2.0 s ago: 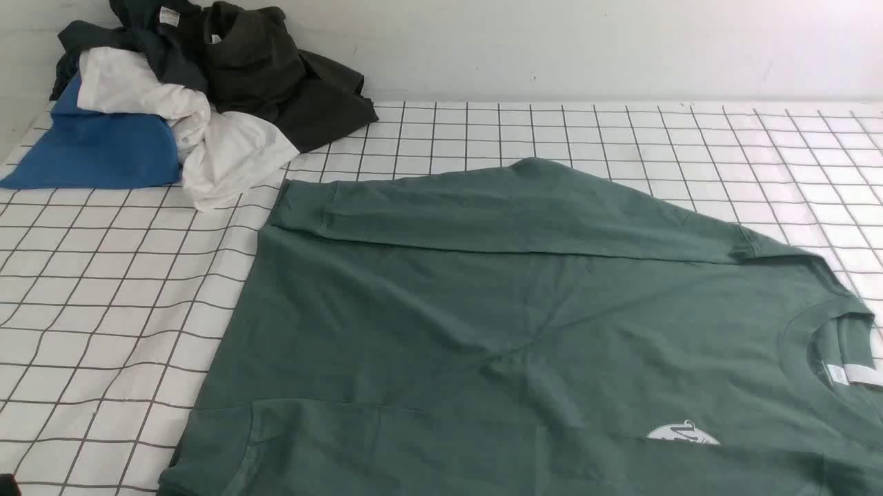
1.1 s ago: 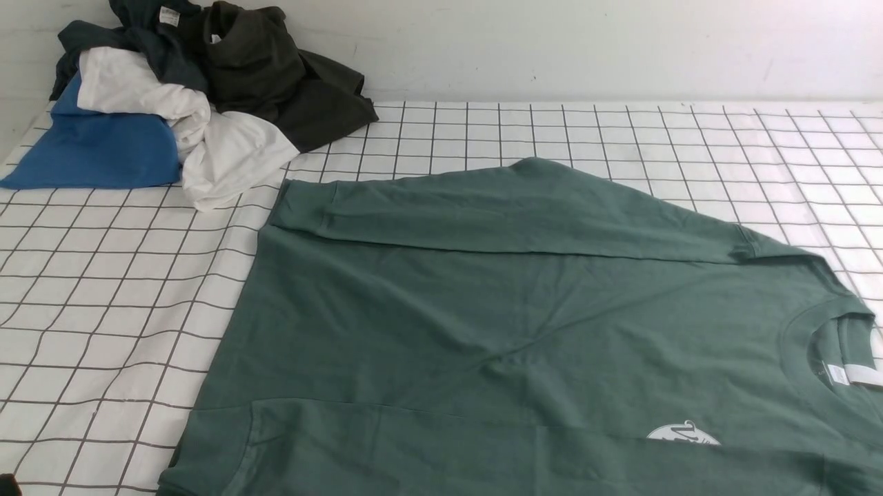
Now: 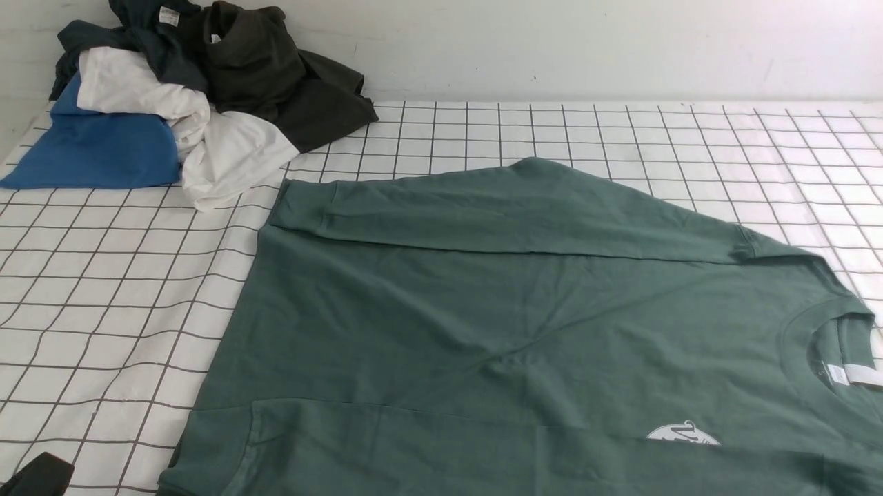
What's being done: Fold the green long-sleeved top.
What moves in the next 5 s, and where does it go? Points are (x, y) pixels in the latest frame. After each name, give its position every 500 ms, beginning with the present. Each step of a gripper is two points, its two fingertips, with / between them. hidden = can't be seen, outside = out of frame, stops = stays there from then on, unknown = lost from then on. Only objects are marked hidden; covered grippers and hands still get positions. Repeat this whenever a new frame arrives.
robot's left gripper: (54, 472)/(54, 472) (50, 444)/(50, 444) outside (150, 432)/(184, 445) (186, 426)/(236, 445) (183, 436)/(232, 450) (195, 434)/(237, 445) (217, 423)/(220, 424) (206, 397)/(209, 398) (201, 429)/(234, 439) (214, 417)/(225, 420)
robot's right gripper: outside outside outside (842, 395)/(842, 395) (834, 493)/(834, 493) (832, 490)/(832, 490) (825, 475)/(825, 475) (823, 470)/(823, 470) (814, 447)/(814, 447) stops

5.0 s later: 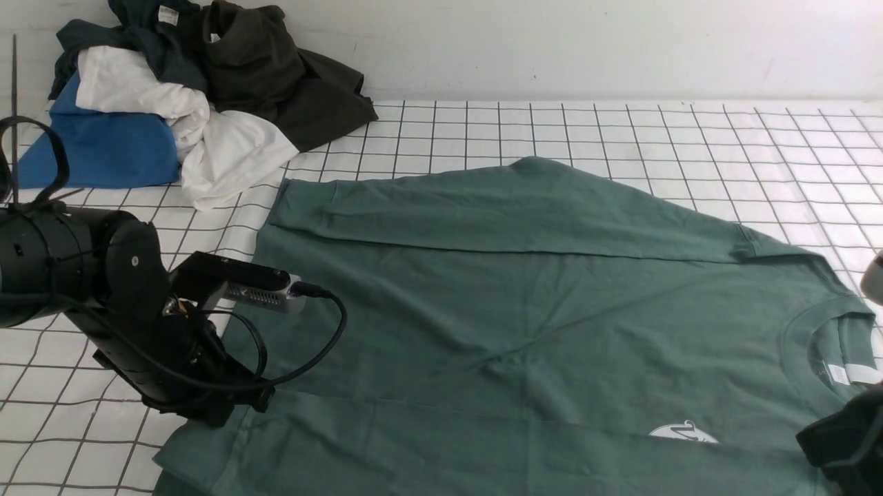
robot's left gripper: (216, 415)/(224, 417) (220, 332)/(223, 333) (247, 289)/(251, 291) (234, 210)/(274, 221) (273, 207)/(309, 212) (287, 205)/(307, 207) (291, 225)/(293, 225) (234, 269)/(236, 269) (204, 379)/(229, 382) outside outside
robot's right gripper: (814, 447)/(814, 447) (810, 431)/(810, 431) (831, 419)/(831, 419) (801, 376)/(801, 376) (736, 277)/(736, 277) (729, 291)/(729, 291) (732, 298)/(732, 298) (759, 270)/(759, 270) (711, 319)/(711, 319) (734, 473)/(734, 473) (799, 495)/(799, 495)

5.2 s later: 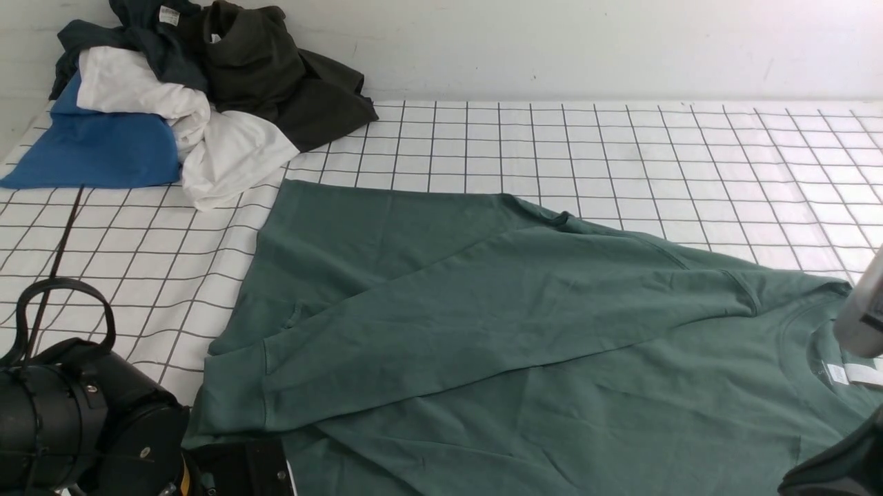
green long-sleeved top: (516, 366) (516, 366) (516, 366) (516, 366) (516, 366) (516, 366) (516, 366) (520, 361) (521, 320) (521, 286) (521, 264)
robot's left gripper: outside outside outside outside outside outside outside (183, 465)/(184, 468) (192, 283)/(194, 285) (247, 166)/(249, 168) (288, 158)/(290, 160)
robot's right gripper: (799, 495)/(799, 495) (801, 494)/(801, 494) (811, 469)/(811, 469) outside outside outside outside outside (761, 305)/(761, 304) (738, 198)/(739, 198) (690, 199)/(691, 197)

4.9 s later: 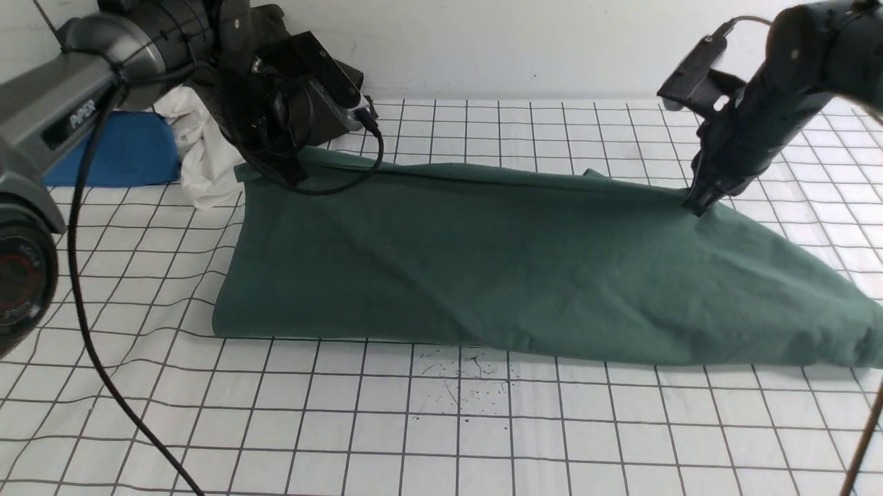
green long-sleeved top: (521, 265) (521, 268) (521, 271) (521, 271) (521, 271) (563, 266) (562, 265) (499, 272) stops
robot's left gripper: (276, 156)/(277, 158) (261, 129)/(283, 147) (267, 174)/(286, 182) (309, 185)/(309, 185) (310, 193)/(310, 193) (296, 155)/(296, 155) outside outside outside outside outside
robot's right gripper: (701, 195)/(701, 194) (719, 190)/(741, 176) (835, 217)/(877, 214) (839, 311)/outside (822, 323)/(848, 327) outside (602, 116)/(607, 113) (390, 201)/(401, 197) (363, 56)/(399, 43) (515, 181)/(515, 181) (441, 301)/(441, 301)

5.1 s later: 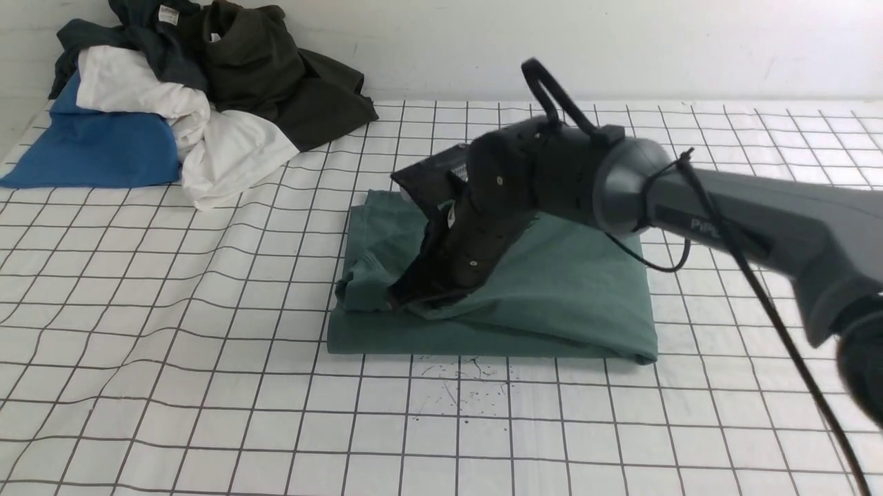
robot's left gripper: outside outside outside outside outside outside outside outside outside (22, 495)/(22, 495) (21, 494)/(21, 494)
robot's right gripper: (429, 302)/(429, 302) (570, 69)/(571, 69) (706, 256)/(706, 256) (861, 220)/(861, 220) outside outside outside stops

